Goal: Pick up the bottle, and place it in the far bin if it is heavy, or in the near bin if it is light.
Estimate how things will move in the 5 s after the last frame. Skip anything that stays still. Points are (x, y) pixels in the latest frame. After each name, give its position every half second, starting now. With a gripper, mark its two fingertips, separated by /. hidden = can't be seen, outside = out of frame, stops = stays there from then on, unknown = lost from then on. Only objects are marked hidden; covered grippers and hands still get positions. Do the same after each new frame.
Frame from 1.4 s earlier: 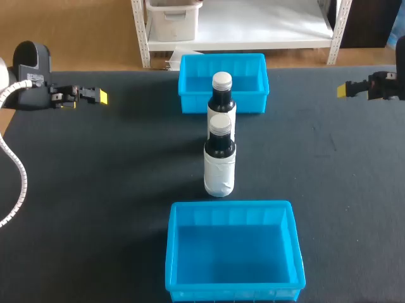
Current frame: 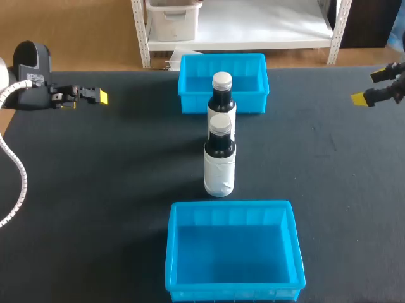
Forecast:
robot's right gripper: (354, 100)/(372, 80) (359, 104)/(363, 77) (331, 120)/(324, 94) (296, 137)/(290, 108) (267, 143)/(261, 115) (242, 149)/(236, 121) (226, 153)/(222, 126) (217, 153)/(214, 126) (214, 149)/(212, 132) (213, 147)/(212, 134) (215, 146)/(214, 133)

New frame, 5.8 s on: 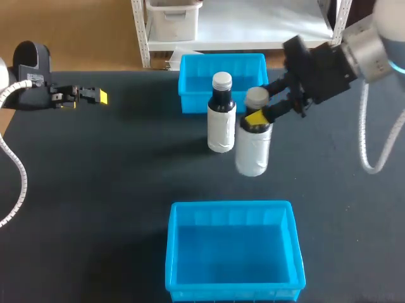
dark bottle with white wrap and cap: (254, 134) (286, 113) (317, 92) (348, 71) (299, 48) (258, 37) (231, 38) (214, 46) (206, 53) (204, 59) (203, 62)
robot's right gripper: (248, 120)/(247, 106) (308, 90)/(305, 77) (359, 74)/(353, 62) (349, 53)/(345, 42) (292, 27)/(292, 16) (250, 15)/(250, 5) (220, 20)/(221, 10) (205, 30)/(208, 21) (198, 39)/(202, 30) (195, 45)/(199, 36) (194, 49)/(199, 40)

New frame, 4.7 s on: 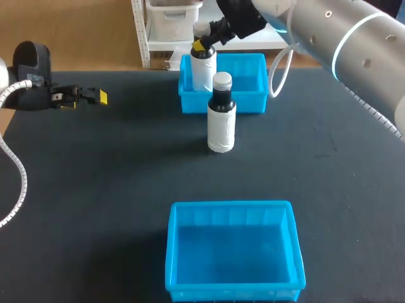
robot's right gripper: (194, 47)/(199, 38) (194, 51)/(199, 41) (196, 55)/(209, 37) (237, 53)/(244, 37) (275, 56)/(273, 40) (271, 82)/(264, 65) (255, 100)/(248, 81) (236, 106)/(234, 85) (220, 109)/(222, 86) (215, 109)/(216, 87) (215, 105)/(216, 89)

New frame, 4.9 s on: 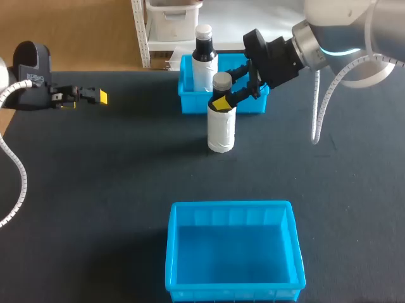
dark bottle with white wrap and cap: (221, 114) (222, 114) (225, 112) (240, 101) (263, 90) (289, 83) (307, 71) (294, 58) (273, 45) (255, 37) (246, 48)
robot's right gripper: (215, 105)/(216, 88) (215, 102)/(216, 91) (218, 99)/(218, 89) (232, 86)/(233, 75) (256, 75)/(258, 64) (283, 67)/(286, 56) (303, 54)/(309, 43) (291, 29)/(297, 19) (265, 12)/(271, 2) (247, 21)/(252, 12) (239, 33)/(243, 24)

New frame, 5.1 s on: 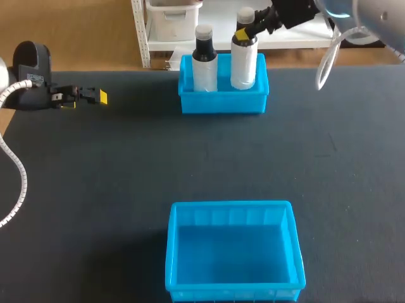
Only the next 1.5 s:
dark bottle with white wrap and cap: (244, 51) (243, 57) (242, 62) (243, 64)
robot's right gripper: (237, 36)/(241, 27) (236, 43)/(241, 35) (236, 48)/(240, 40) (236, 53)/(241, 41)

